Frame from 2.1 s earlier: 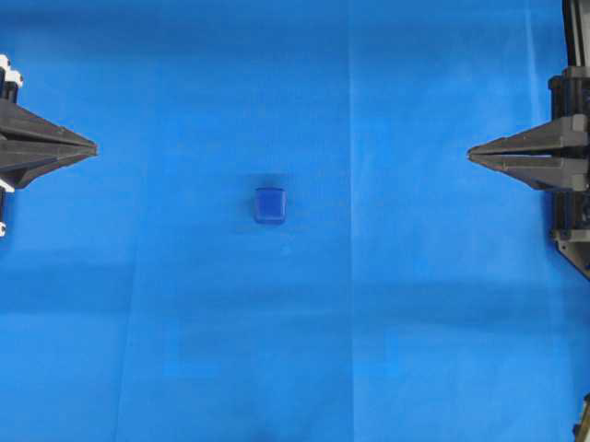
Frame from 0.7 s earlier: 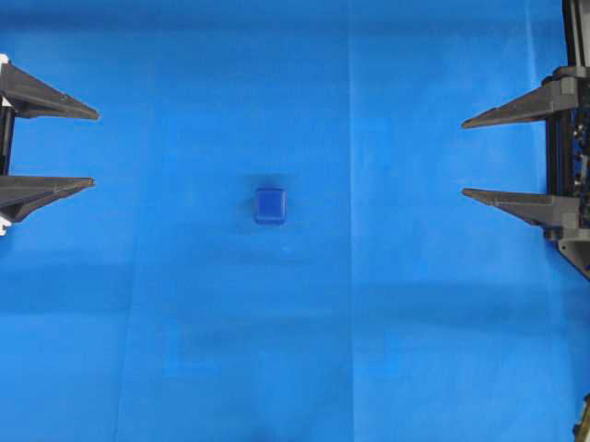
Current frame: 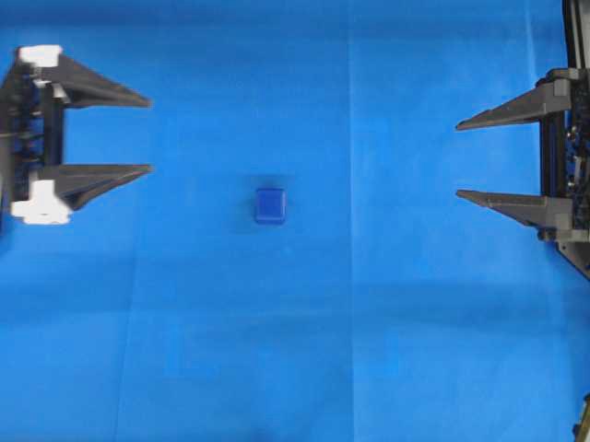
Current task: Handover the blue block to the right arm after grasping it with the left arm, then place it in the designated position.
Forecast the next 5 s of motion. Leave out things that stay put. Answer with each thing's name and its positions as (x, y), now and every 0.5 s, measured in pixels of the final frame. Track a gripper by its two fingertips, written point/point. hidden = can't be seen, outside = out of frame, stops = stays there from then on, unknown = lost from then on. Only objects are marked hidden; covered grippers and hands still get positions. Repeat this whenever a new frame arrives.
left gripper: (151, 102)/(152, 168) (261, 100)/(266, 163) (281, 119)/(286, 177) (300, 137)/(306, 192) (292, 133)/(296, 197) (289, 132)/(291, 200) (289, 132)/(291, 200) (289, 138)/(292, 205) (287, 158)/(289, 215) (283, 172)/(286, 225) (279, 180)/(280, 229)

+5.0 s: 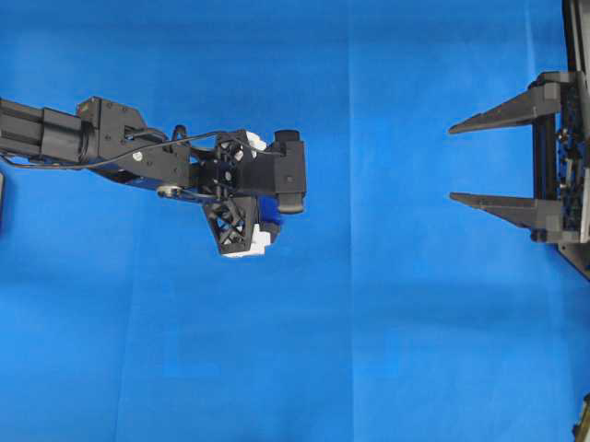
blue block: (270, 206) (266, 200) (263, 198) (264, 187) (257, 171) (251, 164) (251, 164) (245, 163) (232, 161) (218, 158) (193, 155)
left gripper: (279, 180)/(280, 229) (279, 186)/(280, 216) (275, 183)/(276, 215) (278, 171)/(279, 206) (274, 153)/(273, 195) (269, 146)/(268, 189) (269, 146)/(268, 189) (265, 145)/(264, 189) (254, 143)/(253, 188) (244, 141)/(242, 188) (221, 136)/(218, 186)

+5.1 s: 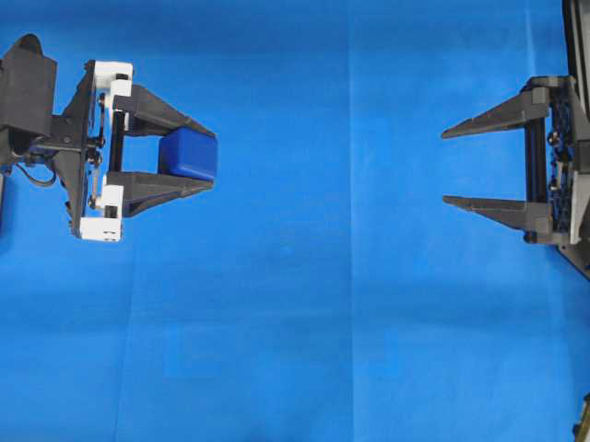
right gripper: (441, 135)/(442, 199) (441, 134)/(442, 198) (442, 132)/(440, 190) (444, 134)/(440, 174) (444, 133)/(440, 164) (444, 131)/(440, 161) (407, 131)/(407, 160) (345, 132)/(352, 160) (284, 133)/(297, 160) (231, 141)/(251, 167) (180, 150)/(206, 175)

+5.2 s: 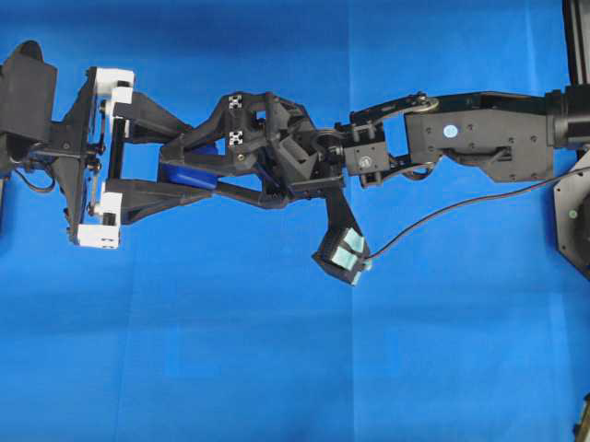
blue block: (188, 163) (187, 164) (186, 170) (234, 172) (312, 172) (348, 165) (344, 171) (346, 162) (347, 158) stops
left gripper: (216, 143)/(213, 193) (216, 143)/(213, 193) (216, 150)/(211, 211) (216, 152)/(210, 217) stops
right gripper: (160, 153)/(189, 178) (157, 151)/(187, 174) (155, 154)/(185, 177) (206, 153)/(230, 177) (286, 153)/(304, 176) (323, 144)/(338, 170) (322, 140)/(338, 192) (329, 135)/(335, 193) stops

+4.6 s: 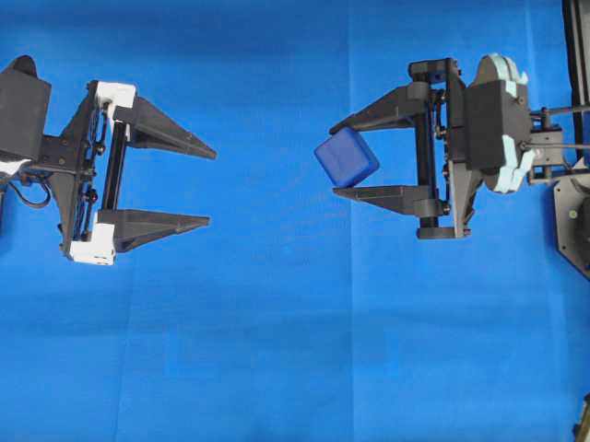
blue block: (347, 157) (347, 157) (353, 158) (383, 163) (389, 164) (389, 164) (359, 175) (321, 188) (280, 202) (265, 209) (264, 212)
right gripper: (329, 131)/(333, 191) (329, 131)/(333, 190) (338, 132)/(340, 190) (376, 135)/(372, 193) (383, 136)/(378, 193) (383, 136)/(378, 193) (354, 148)/(350, 203) (317, 163)/(315, 216) (279, 179)/(278, 227) (265, 188)/(264, 232) (263, 189)/(260, 235)

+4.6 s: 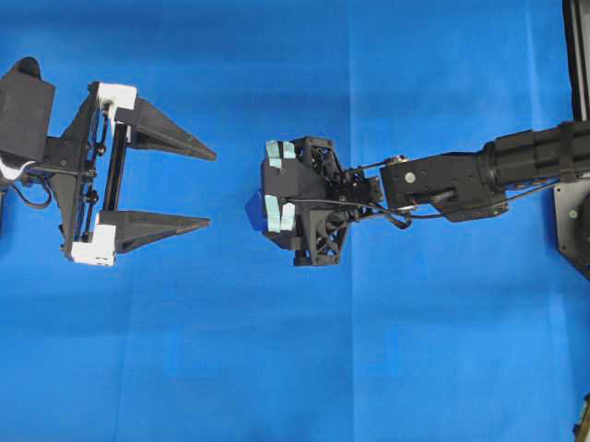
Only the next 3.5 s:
blue block: (264, 210) (264, 213) (264, 216) (277, 219) (282, 219) stops
right gripper: (264, 190)/(262, 233) (262, 189)/(260, 236) (261, 189)/(258, 239) (260, 187)/(255, 242) (266, 180)/(264, 236) (292, 160)/(291, 219) (337, 134)/(334, 198) (364, 119)/(360, 186)

